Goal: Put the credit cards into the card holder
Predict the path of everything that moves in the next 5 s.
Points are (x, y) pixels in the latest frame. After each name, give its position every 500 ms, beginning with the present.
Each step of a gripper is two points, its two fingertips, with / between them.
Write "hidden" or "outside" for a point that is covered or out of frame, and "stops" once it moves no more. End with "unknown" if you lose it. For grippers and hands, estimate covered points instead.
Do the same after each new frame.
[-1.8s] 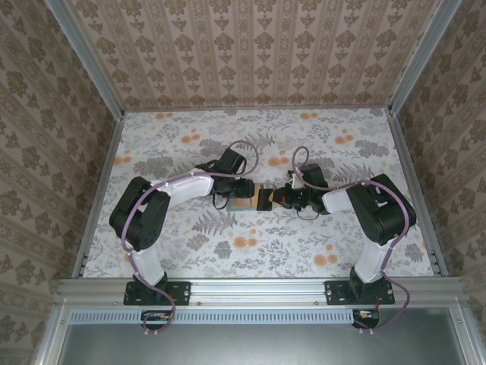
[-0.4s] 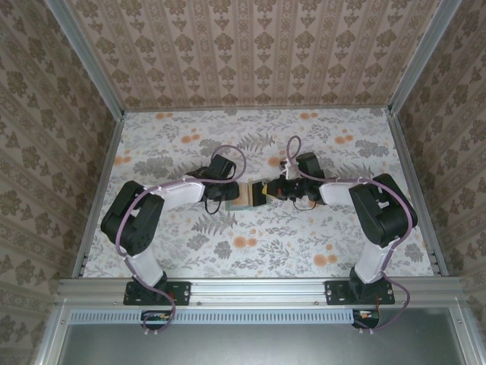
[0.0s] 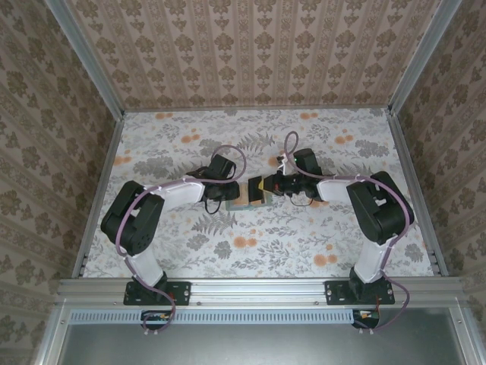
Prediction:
plain black card: (256, 189) (250, 192) (251, 192) (250, 191) (249, 190) (252, 189) (251, 184) (249, 190) (247, 194) (245, 195) (243, 196)
robot's right gripper: (260, 187)/(260, 187) (253, 190)/(253, 190) (256, 190)/(256, 190) (256, 187)/(256, 187) (253, 189)/(253, 189) (257, 187)/(257, 187) (255, 183)/(255, 183) (253, 189)/(253, 189) (254, 194)/(254, 194) (250, 195)/(250, 195) (245, 194)/(245, 194)

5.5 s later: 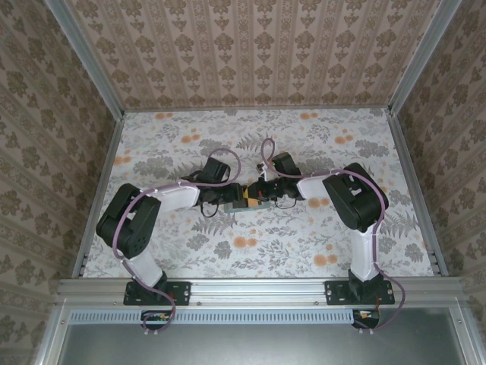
robot's left gripper: (226, 197)/(239, 195) (225, 197)/(238, 194) (226, 196)/(239, 194) (228, 198)/(241, 196) (230, 195)/(241, 194) (230, 196)/(240, 195) (231, 196)/(239, 195) (231, 196)/(240, 195) (231, 196)/(240, 195) (224, 189)/(235, 187) (216, 188)/(227, 186)
robot's right gripper: (245, 196)/(245, 196) (241, 196)/(241, 196) (246, 193)/(251, 195) (259, 196)/(265, 197) (265, 199)/(272, 199) (261, 198)/(268, 198) (255, 198)/(262, 199) (254, 194)/(261, 194) (248, 191)/(255, 192) (244, 193)/(251, 194) (243, 192)/(248, 193)

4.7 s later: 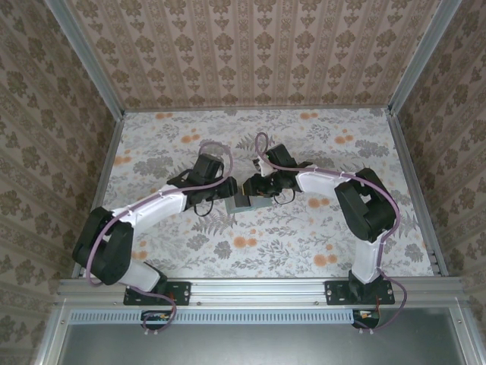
black card with chip: hidden hidden (206, 180) (206, 180) (206, 180) (206, 180) (216, 182) (222, 181) stops
clear stand with red cards: hidden hidden (195, 179) (195, 179) (195, 179) (195, 179) (205, 181) stops
robot's left gripper: (222, 189)/(233, 187) (212, 187)/(223, 184) (199, 190)/(210, 186) (193, 192)/(204, 188) (173, 193)/(185, 186) (179, 192)/(189, 186) (195, 197)/(204, 191) (201, 195)/(211, 189) stops
robot's right gripper: (243, 193)/(250, 194) (243, 191)/(247, 192) (238, 190)/(244, 191) (231, 193)/(238, 194) (229, 181)/(236, 181) (209, 176)/(217, 175) (215, 180)/(224, 179) (217, 177)/(227, 177) (213, 178)/(225, 177) (210, 179)/(222, 178) (209, 179)/(220, 178)

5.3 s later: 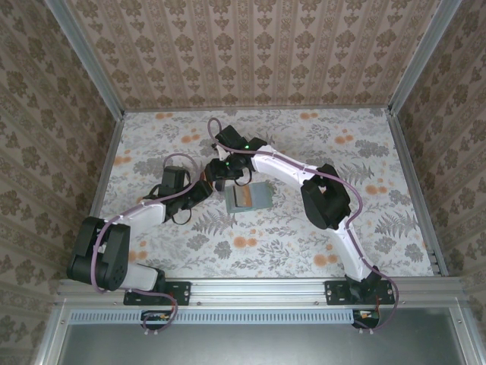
robot's right gripper: (208, 179)/(219, 178) (211, 177)/(217, 177) (214, 176)/(214, 176) (221, 172)/(223, 172) (211, 177)/(222, 176) (210, 177)/(224, 175) (208, 177)/(220, 175) (208, 177)/(218, 176) (209, 176)/(214, 175) (215, 174)/(215, 174) (214, 175)/(216, 174)

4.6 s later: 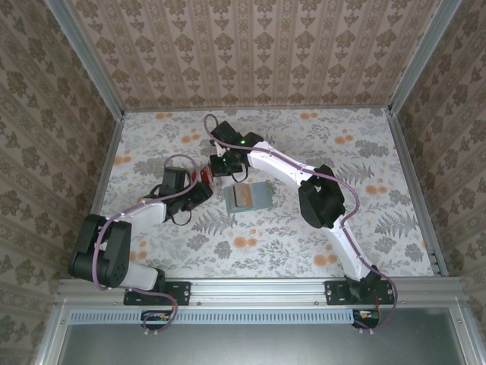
black card with chip: (215, 174) (215, 174) (215, 174) (223, 173) (237, 172) (251, 176) (252, 188) (249, 192) (247, 192) stops
robot's left gripper: (199, 198)/(209, 192) (199, 199)/(209, 193) (199, 199)/(209, 193) (199, 198)/(209, 192) (198, 196)/(208, 190) (211, 186)/(222, 182) (238, 189)/(241, 189) (232, 202)/(232, 202) stops
robot's right gripper: (215, 174)/(215, 174) (214, 174)/(216, 174) (213, 174)/(215, 174) (215, 173)/(216, 173) (227, 166)/(227, 166) (255, 176)/(255, 176) (255, 188)/(255, 188) (254, 192)/(254, 192) (250, 193)/(250, 193) (252, 197)/(252, 197) (245, 195)/(245, 195)

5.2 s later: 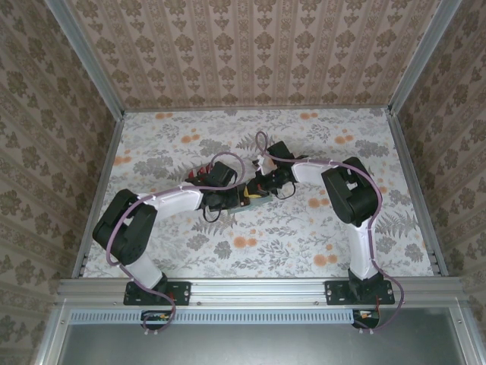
black card with chip: (244, 195) (245, 195) (245, 195) (245, 195) (245, 195) (245, 195) (244, 195) (253, 196) (267, 198) hidden hidden
pale green card holder: (248, 195) (248, 195) (248, 195) (248, 195) (248, 195) (248, 195) (248, 196) (255, 196) (269, 197) (272, 199) (275, 200)
robot's left gripper: (232, 202)/(232, 202) (232, 202)/(232, 202) (229, 204)/(229, 204) (224, 197)/(230, 196) (216, 205)/(225, 203) (217, 207)/(225, 206) (217, 210)/(226, 208) (221, 209)/(230, 208) (238, 201)/(247, 200) stops
robot's right gripper: (245, 195)/(245, 195) (244, 195)/(248, 196) (249, 186)/(257, 187) (265, 180)/(276, 179) (267, 182)/(278, 180) (261, 185)/(272, 183) (264, 187)/(270, 186) (277, 190)/(279, 190) (295, 187)/(297, 187) (274, 187)/(276, 187) (257, 196)/(266, 195)

